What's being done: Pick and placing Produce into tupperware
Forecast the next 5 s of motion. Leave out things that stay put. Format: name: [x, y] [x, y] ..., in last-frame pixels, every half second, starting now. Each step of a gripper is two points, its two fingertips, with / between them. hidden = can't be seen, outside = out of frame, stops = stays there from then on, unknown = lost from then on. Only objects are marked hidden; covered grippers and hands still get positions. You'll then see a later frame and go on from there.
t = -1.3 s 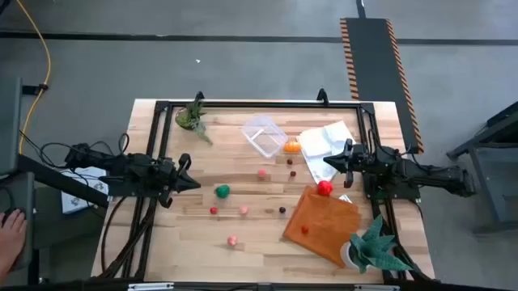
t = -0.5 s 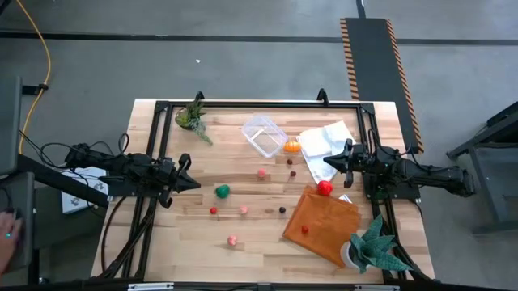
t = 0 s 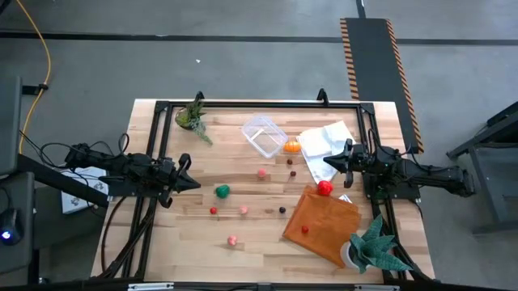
robot's left gripper: [201, 187]/[201, 187] [201, 187]/[201, 187] [201, 187]/[201, 187] [201, 187]/[201, 187] [201, 187]/[201, 187] [201, 184]/[201, 185] [204, 171]/[204, 171] [204, 170]/[204, 170] [198, 169]/[198, 169] [192, 154]/[192, 154] [188, 131]/[188, 131]
robot's right gripper: [323, 159]/[323, 159] [323, 159]/[323, 159] [323, 159]/[323, 159] [323, 159]/[323, 159] [323, 159]/[323, 159] [323, 158]/[323, 158] [324, 155]/[324, 155] [331, 137]/[331, 137] [329, 136]/[329, 136] [312, 138]/[312, 138] [327, 133]/[327, 133]

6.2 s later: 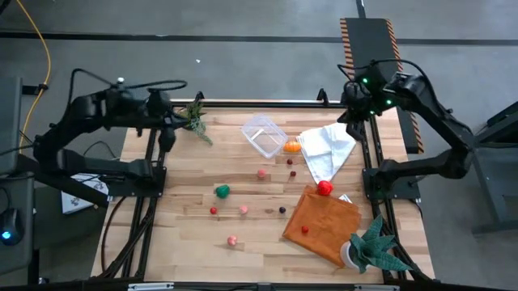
robot's left gripper: [192, 121]/[192, 121] [208, 122]/[208, 122] [211, 137]/[211, 137] [207, 141]/[207, 141] stops
robot's right gripper: [337, 121]/[337, 121] [330, 118]/[330, 118] [324, 139]/[324, 139] [314, 157]/[315, 153] [311, 153]/[313, 142] [310, 149]/[315, 137] [309, 147]/[313, 135] [302, 154]/[303, 140] [297, 150]/[297, 137] [298, 154]/[296, 141] [296, 154]/[295, 141]

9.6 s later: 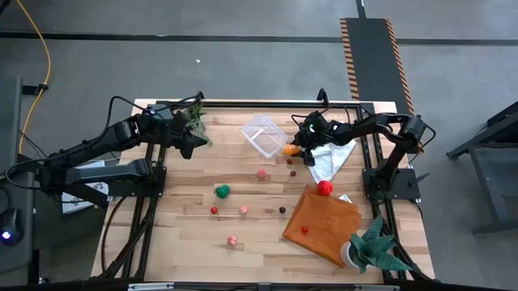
small orange pumpkin: [291, 150] [292, 148] [296, 149] [301, 148] [301, 141] [298, 130] [292, 119] [286, 108] [276, 104] [266, 110] [258, 120]
robot's right gripper: [291, 155]/[290, 147] [290, 153]/[290, 144] [297, 154]/[296, 145] [301, 154]/[300, 145] [302, 147]/[302, 138] [296, 133]/[297, 123] [294, 116]/[295, 106] [288, 109]/[289, 98] [276, 108]/[276, 97] [264, 119]/[265, 109] [258, 127]/[259, 118]

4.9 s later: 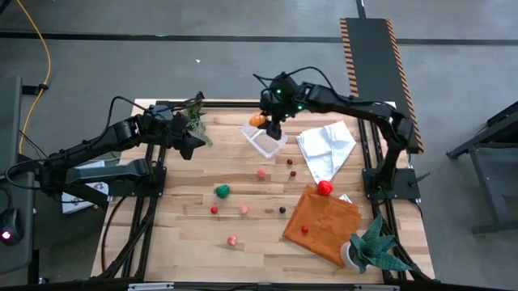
small orange pumpkin: [258, 120] [258, 122] [257, 125] [260, 127] [261, 130] [260, 133] stops
robot's right gripper: [258, 127]/[260, 118] [256, 128]/[260, 119] [255, 130]/[260, 124] [257, 132]/[263, 126] [258, 134]/[264, 128] [257, 138]/[262, 132] stops

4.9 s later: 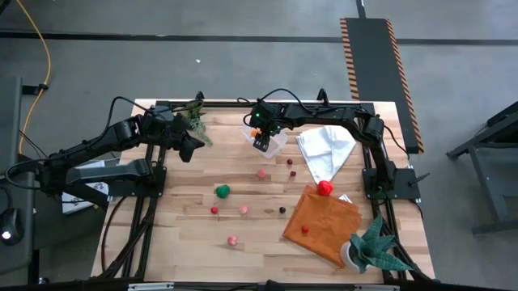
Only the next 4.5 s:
robot's right gripper: [257, 139]/[261, 130] [258, 137]/[262, 129] [257, 138]/[262, 128] [257, 138]/[262, 128] [253, 130]/[257, 120] [263, 127]/[265, 121] [272, 126]/[273, 120] [280, 121]/[281, 115] [301, 127]/[303, 122] [315, 153]/[316, 149]

